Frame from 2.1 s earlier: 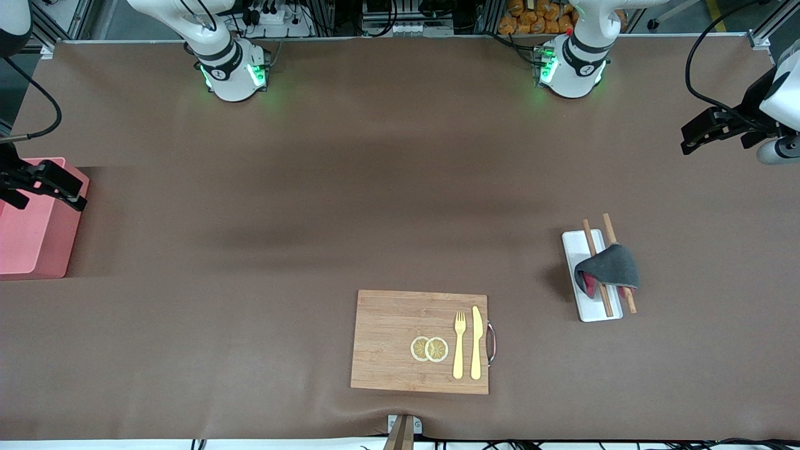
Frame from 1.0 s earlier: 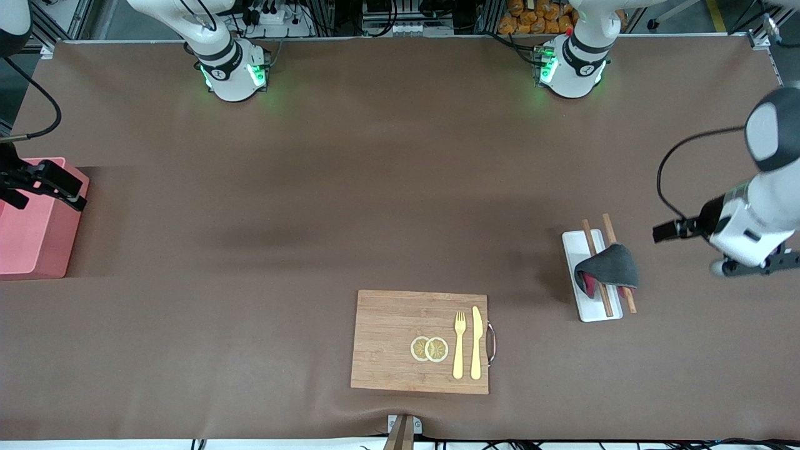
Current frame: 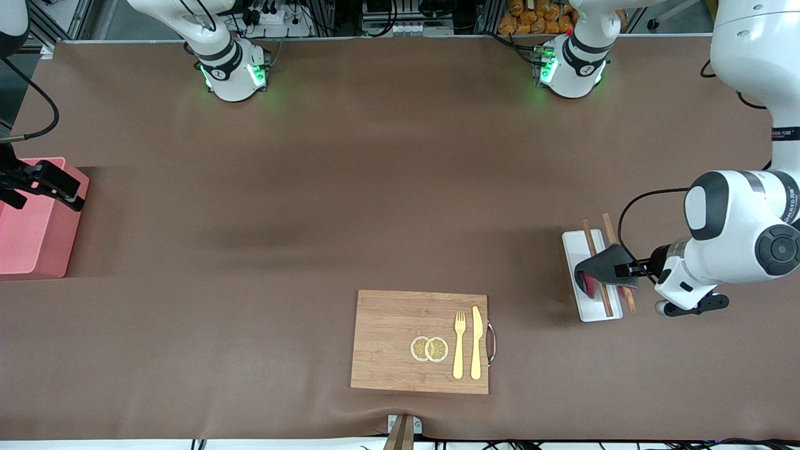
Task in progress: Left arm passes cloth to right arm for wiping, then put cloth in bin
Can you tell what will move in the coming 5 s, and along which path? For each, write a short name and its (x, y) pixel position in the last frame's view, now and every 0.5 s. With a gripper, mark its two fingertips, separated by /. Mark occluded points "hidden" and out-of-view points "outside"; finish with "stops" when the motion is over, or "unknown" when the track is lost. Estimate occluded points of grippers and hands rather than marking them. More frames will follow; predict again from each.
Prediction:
grey and pink cloth: (608, 269) (608, 269) (608, 269) (604, 270) (600, 271) (567, 274) (474, 257) (376, 234) (314, 216) (308, 217) (308, 217)
robot's left gripper: (618, 272)/(648, 267) (614, 272)/(635, 267) (615, 271)/(629, 268) (618, 270)/(625, 269) (610, 270)/(612, 270) (576, 270)/(577, 270) (472, 239)/(474, 238) (378, 220)/(379, 219) (318, 202)/(319, 201) (311, 205)/(312, 204) (310, 205)/(311, 204)
robot's right gripper: (25, 205)/(79, 207) (25, 205)/(79, 207) (25, 205)/(79, 207) (26, 205)/(79, 207) (26, 206)/(80, 208) (29, 206)/(82, 208) (60, 192)/(104, 206) (140, 182)/(162, 210) (226, 191)/(240, 229) (253, 201)/(261, 242) (275, 206)/(282, 247)

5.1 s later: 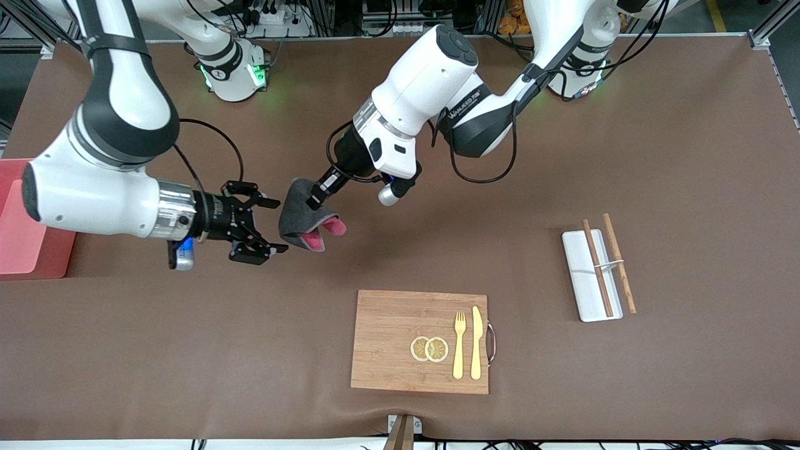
grey and pink cloth: (308, 217) (311, 220) (315, 226) (306, 239) (281, 251) (228, 252) (147, 252) (121, 256) (169, 262) (232, 258) (291, 252)
robot's left gripper: (310, 205)/(311, 204) (310, 207)/(311, 206) (309, 209)/(313, 206) (335, 224)/(356, 200) (446, 233)/(475, 205) (586, 239)/(626, 222) (656, 218)/(701, 208) (660, 205)/(709, 195) (673, 188)/(724, 178) stops
robot's right gripper: (279, 206)/(286, 247) (301, 214)/(307, 239) (308, 225)/(308, 227) (299, 233)/(299, 235) (273, 258)/(274, 259) (221, 257)/(222, 257) (123, 253)/(125, 253) (106, 262)/(108, 262) (160, 267)/(162, 268) (224, 263)/(225, 264) (291, 251)/(292, 252)

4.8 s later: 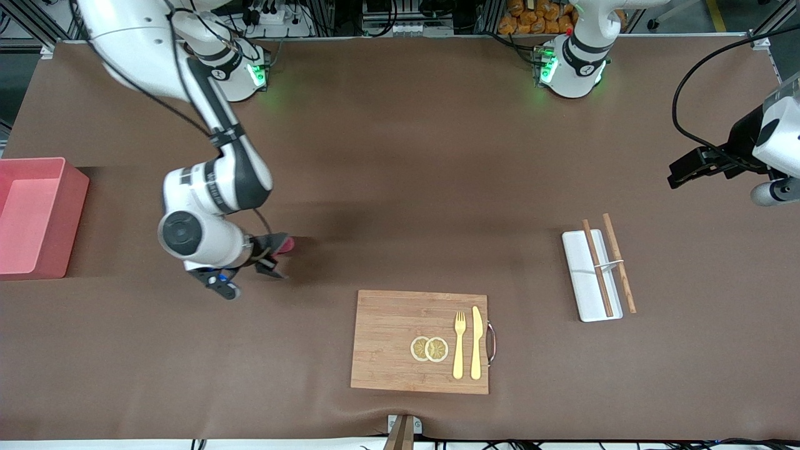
grey and pink cloth: (272, 252) (300, 251) (220, 249) (132, 239) (72, 225) (12, 212) (19, 222) (27, 230) stops
robot's left gripper: (673, 184)/(723, 174) (673, 184)/(723, 174) (673, 184)/(723, 174) (673, 184)/(723, 174) (672, 184)/(722, 175) (672, 184)/(722, 175) (672, 185)/(722, 175) (673, 185)/(723, 175) (686, 179)/(738, 173) (693, 169)/(747, 165) (690, 167)/(744, 163)
robot's right gripper: (264, 256)/(266, 257) (295, 254)/(296, 255) (216, 255)/(217, 256) (92, 237)/(94, 238) outside outside (2, 225)/(7, 225) outside/(15, 223) outside/(2, 223) outside outside/(33, 225)

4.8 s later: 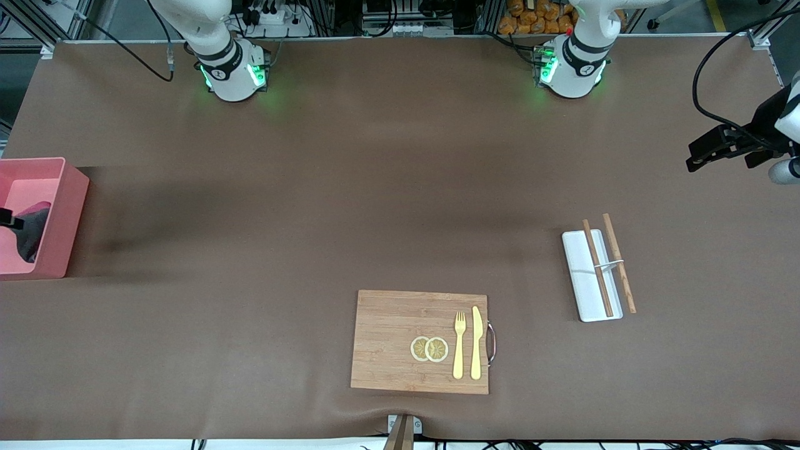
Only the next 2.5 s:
robot's right gripper: outside/(19, 225) (30, 224)/(73, 225) (89, 217)/(134, 220) (43, 207)/(96, 206) (13, 199)/(70, 199) (3, 195)/(61, 198)

